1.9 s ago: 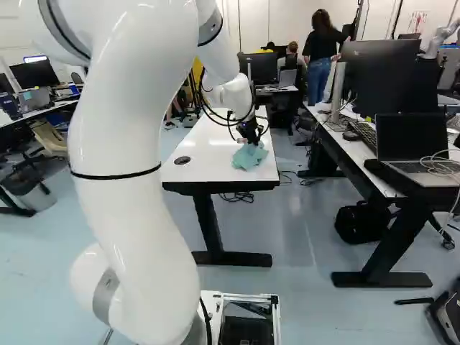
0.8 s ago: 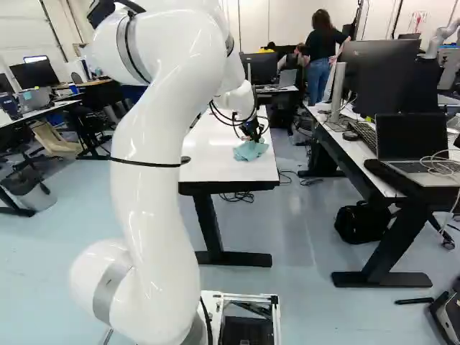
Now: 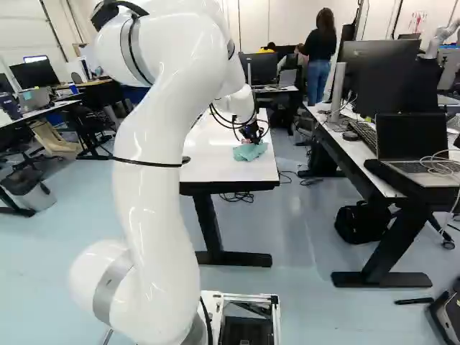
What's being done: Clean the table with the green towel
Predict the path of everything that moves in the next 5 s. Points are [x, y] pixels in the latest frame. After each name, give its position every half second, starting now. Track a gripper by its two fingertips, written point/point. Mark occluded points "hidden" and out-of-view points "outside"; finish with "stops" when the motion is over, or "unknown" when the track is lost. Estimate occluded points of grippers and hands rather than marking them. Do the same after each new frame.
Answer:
green towel: [250, 152] [245, 155] [245, 159] [251, 161] [255, 157] [255, 153] [250, 150] [243, 153] [240, 156] stops
robot's right gripper: [257, 148]/[259, 148] [252, 151]/[253, 152] [251, 156]/[253, 157] [260, 157]/[262, 158] [266, 154]/[268, 154] [264, 149]/[265, 149] [257, 146]/[259, 146] [249, 148]/[251, 149] [246, 153]/[248, 153] [247, 156]/[249, 156] [247, 151]/[249, 152]

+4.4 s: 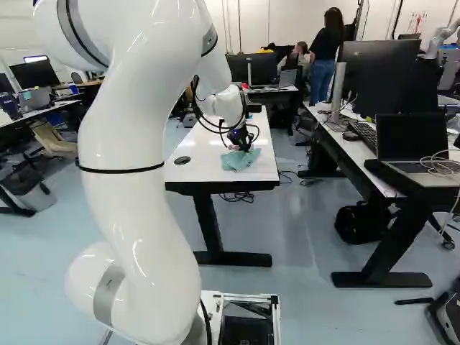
green towel: [239, 160] [239, 160] [238, 161] [235, 164] [230, 167] [227, 167] [218, 160] [209, 156] [200, 154] [191, 153] [183, 155]
robot's right gripper: [247, 156]/[249, 156] [247, 152]/[249, 152] [245, 149]/[247, 149] [242, 153]/[244, 153] [236, 156]/[239, 157] [234, 154]/[237, 155] [225, 147]/[227, 147] [215, 145]/[217, 145] [205, 142]/[208, 142] [196, 141]/[198, 141] [186, 142]/[188, 142]

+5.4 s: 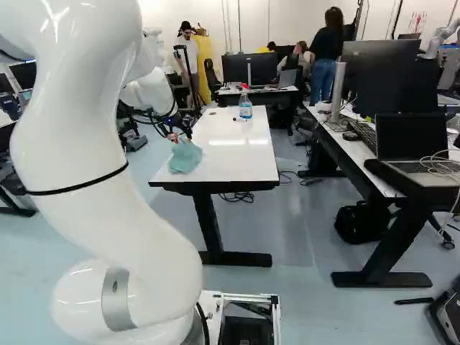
robot's right gripper: [184, 142]/[190, 141] [172, 141]/[200, 138] [173, 141]/[200, 138] [177, 137]/[205, 134] [185, 139]/[214, 137] [194, 140]/[224, 139] [196, 141]/[226, 140] [197, 143]/[226, 142] [198, 147]/[227, 146] [198, 152]/[228, 151] [198, 157]/[228, 157]

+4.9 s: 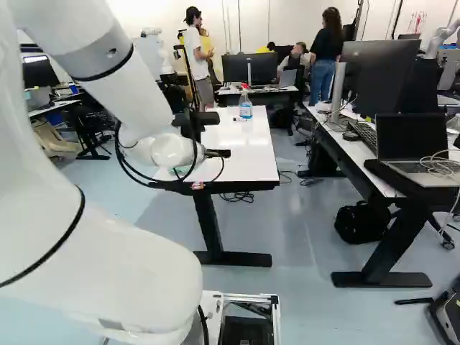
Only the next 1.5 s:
robot's right gripper: [198, 156]/[228, 156] [198, 161]/[228, 160] [197, 164]/[228, 164] [196, 165]/[228, 165]

